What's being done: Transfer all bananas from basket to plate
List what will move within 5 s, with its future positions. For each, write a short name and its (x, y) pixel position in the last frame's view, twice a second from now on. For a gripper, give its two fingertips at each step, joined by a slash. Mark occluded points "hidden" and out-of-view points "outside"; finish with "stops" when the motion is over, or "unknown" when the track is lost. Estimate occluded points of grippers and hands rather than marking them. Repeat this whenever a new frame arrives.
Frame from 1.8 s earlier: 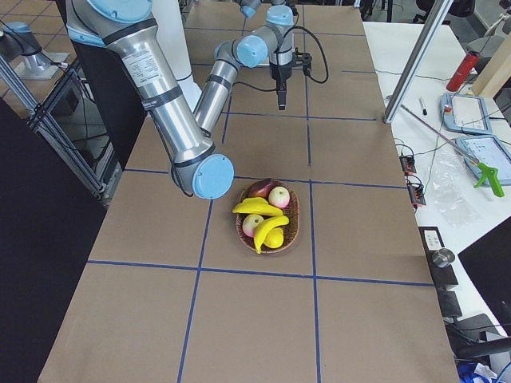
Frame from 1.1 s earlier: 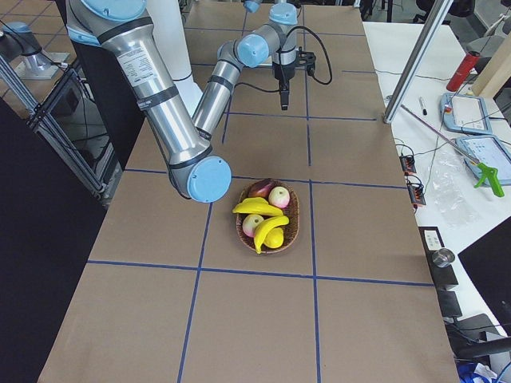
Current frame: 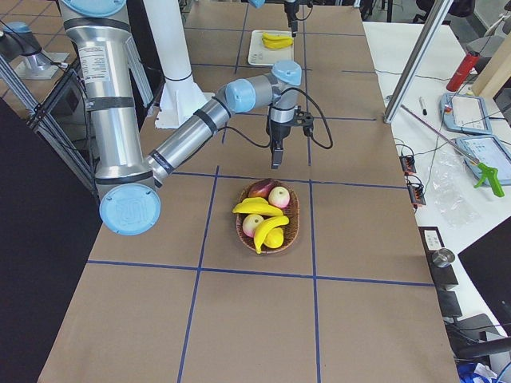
straighter yellow banana: (259, 208) (259, 208) (259, 208) (259, 208) (259, 208) (259, 208) (259, 208) (259, 208) (259, 206) (259, 204) (265, 187)
robot's left gripper: (289, 28)/(292, 37) (287, 36)/(290, 45) stops
robot's right gripper: (272, 150)/(274, 168) (265, 170)/(265, 188) (264, 181)/(265, 199) (261, 189)/(262, 208) (255, 189)/(256, 209) (252, 195)/(252, 214) (252, 198)/(252, 215) (251, 200)/(251, 215) (251, 203)/(251, 213) (251, 200)/(251, 209) (249, 187)/(249, 196)

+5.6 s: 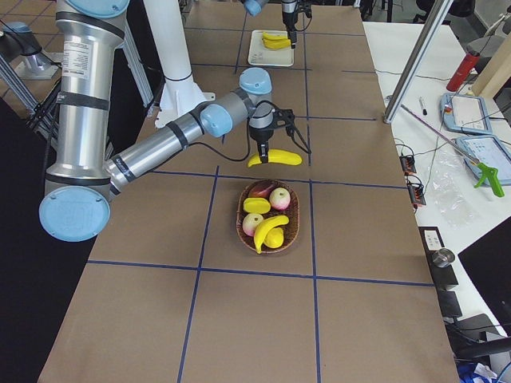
straighter yellow banana: (275, 157) (279, 116) (276, 94) (269, 87) (262, 80) (264, 76) (265, 73) (266, 71) stops
robot's left gripper: (288, 40)/(292, 48) (288, 51)/(293, 56) (289, 55)/(297, 51) (284, 56)/(293, 48) (277, 60)/(285, 50) (273, 66)/(281, 56) (274, 70)/(284, 60) (273, 73)/(283, 63) (270, 76)/(280, 66) (272, 76)/(276, 72) (272, 76)/(276, 72)
robot's right gripper: (264, 152)/(265, 161) (272, 107)/(273, 116) (265, 89)/(266, 98) (257, 82)/(258, 91) (252, 76)/(253, 84) (256, 72)/(257, 80) (256, 70)/(257, 78) (255, 67)/(256, 75) (255, 65)/(256, 74) stops

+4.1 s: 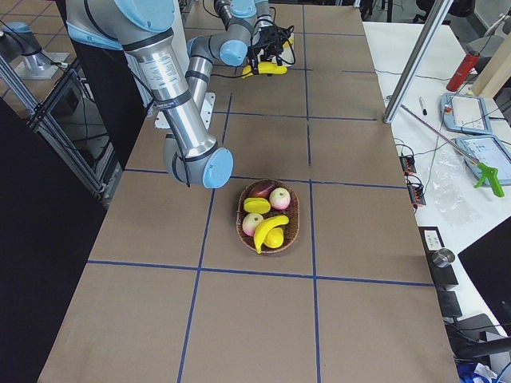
straighter yellow banana: (265, 69) (265, 69) (265, 69) (270, 66) (279, 59) (280, 53) (278, 46) (277, 42) (278, 46) (279, 48) (279, 50)
robot's left gripper: (270, 76)/(279, 67) (272, 76)/(276, 72) (272, 76)/(276, 72) (276, 74)/(280, 71) (287, 65)/(290, 63) (292, 52)/(295, 52) (281, 44)/(283, 45) (279, 44)/(281, 47) (283, 46)/(285, 49) (283, 44)/(287, 50) (280, 38)/(285, 46)
robot's right gripper: (255, 65)/(256, 74) (254, 65)/(256, 74) (253, 60)/(255, 76) (253, 55)/(255, 74) (256, 62)/(257, 81) (257, 71)/(258, 90) (258, 77)/(258, 95) (259, 80)/(258, 97) (259, 80)/(259, 98) (260, 79)/(259, 97) (265, 89)/(264, 107)

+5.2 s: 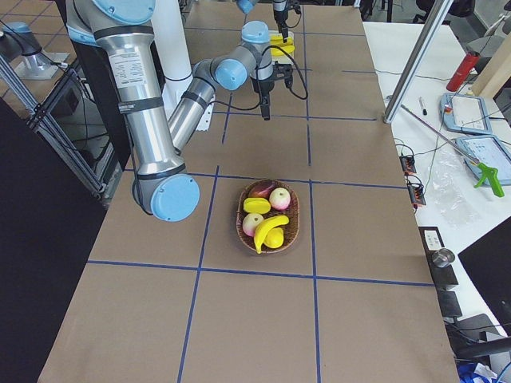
curved yellow banana: (267, 229) (267, 229) (267, 229) (267, 229) (267, 229) (267, 229) (267, 229) (268, 229) (268, 228) (271, 225) (275, 218)
robot's left gripper: (279, 34)/(284, 43) (280, 37)/(285, 47) (278, 46)/(283, 55) (278, 50)/(284, 58) stops
robot's right gripper: (266, 101)/(267, 119) (270, 135)/(277, 152) (276, 163)/(289, 179) (272, 189)/(288, 206) (264, 207)/(280, 225) (264, 218)/(281, 235) (260, 221)/(277, 237) (253, 224)/(270, 240) (253, 229)/(268, 243) (257, 233)/(265, 240) (258, 231)/(265, 238)

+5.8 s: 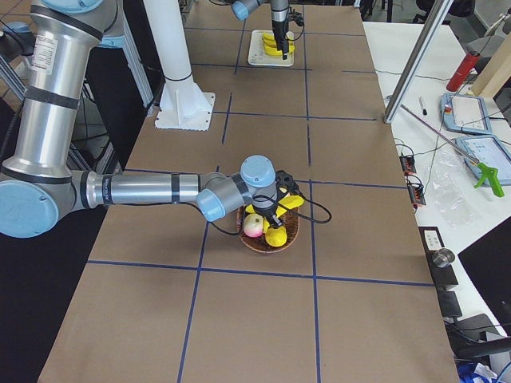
curved yellow banana: (283, 208) (307, 174) (302, 144) (294, 115) (288, 90) (285, 78) (281, 76) (277, 73) stops
robot's left gripper: (278, 51)/(283, 59) (279, 53)/(285, 59) (280, 59)/(288, 60) (282, 61)/(292, 55) (279, 67)/(290, 58) (280, 71)/(291, 63) (281, 73)/(291, 64) (279, 75)/(289, 67) (277, 77)/(288, 69) (280, 78)/(285, 74) (280, 77)/(285, 74)
robot's right gripper: (266, 216)/(273, 224) (291, 179)/(295, 187) (290, 137)/(293, 145) (275, 113)/(277, 121) (268, 91)/(270, 99) (263, 78)/(265, 86) (258, 76)/(260, 84) (257, 75)/(259, 83) (257, 75)/(258, 83) (257, 75)/(258, 83) (255, 68)/(259, 86)

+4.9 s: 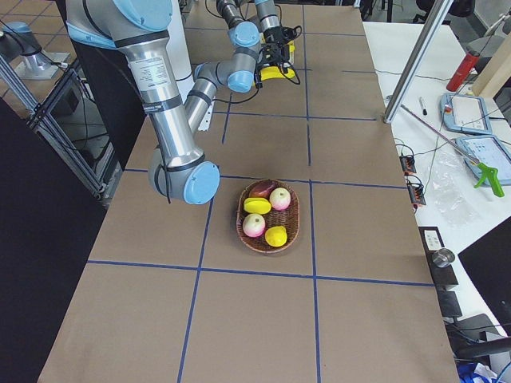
curved yellow banana: (275, 73) (277, 72) (279, 68) (279, 60) (280, 52) (279, 51) (278, 52) (277, 56) stops
robot's left gripper: (280, 77)/(285, 74) (282, 76)/(287, 73) (285, 71)/(289, 71) (282, 54)/(285, 56) (284, 45)/(287, 49) (279, 44)/(282, 48) (278, 47)/(281, 51) (279, 46)/(283, 53) (282, 39)/(286, 50) (290, 22)/(292, 33) (289, 4)/(288, 14)
robot's right gripper: (255, 70)/(259, 85) (253, 66)/(258, 85) (256, 71)/(259, 90) (263, 88)/(265, 106) (268, 111)/(270, 129) (270, 121)/(272, 139) (270, 121)/(273, 139) (270, 121)/(273, 139) (272, 125)/(275, 143) (282, 153)/(287, 172) (283, 203)/(290, 227)

